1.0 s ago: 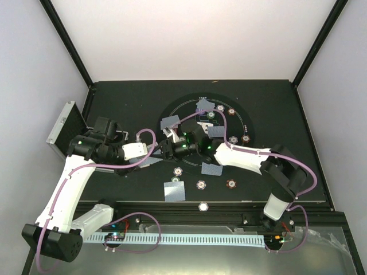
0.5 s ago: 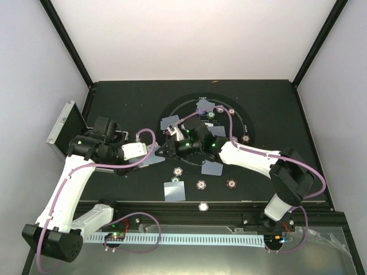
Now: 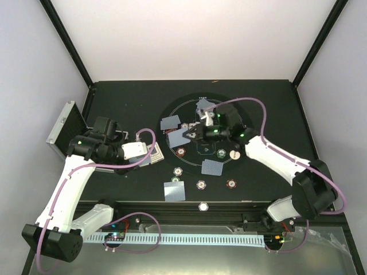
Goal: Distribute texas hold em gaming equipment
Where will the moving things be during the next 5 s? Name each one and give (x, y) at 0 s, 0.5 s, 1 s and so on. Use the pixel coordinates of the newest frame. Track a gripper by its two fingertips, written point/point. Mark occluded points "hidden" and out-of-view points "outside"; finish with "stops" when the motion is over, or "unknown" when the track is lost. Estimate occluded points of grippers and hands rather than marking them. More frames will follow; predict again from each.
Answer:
blue-backed playing card: (178, 137) (202, 134) (221, 131) stops
stack of blue-backed cards: (141, 159) (141, 165) (141, 171) (145, 171) (147, 173) (146, 173) stops
robot's left gripper: (136, 153)/(139, 168) (136, 154)/(139, 168) (134, 169)/(137, 182) (140, 169)/(142, 182) (140, 166)/(144, 185) (135, 148)/(143, 167) (128, 134)/(145, 141) (114, 126)/(135, 129) (107, 134)/(128, 133) stops
robot's right gripper: (184, 135)/(184, 135) (226, 120)/(226, 120) (227, 128)/(231, 131) (227, 117)/(239, 123) (234, 113)/(252, 121) (254, 114)/(275, 122) (267, 129)/(289, 137) (260, 125)/(281, 129) (257, 122)/(279, 126) stops

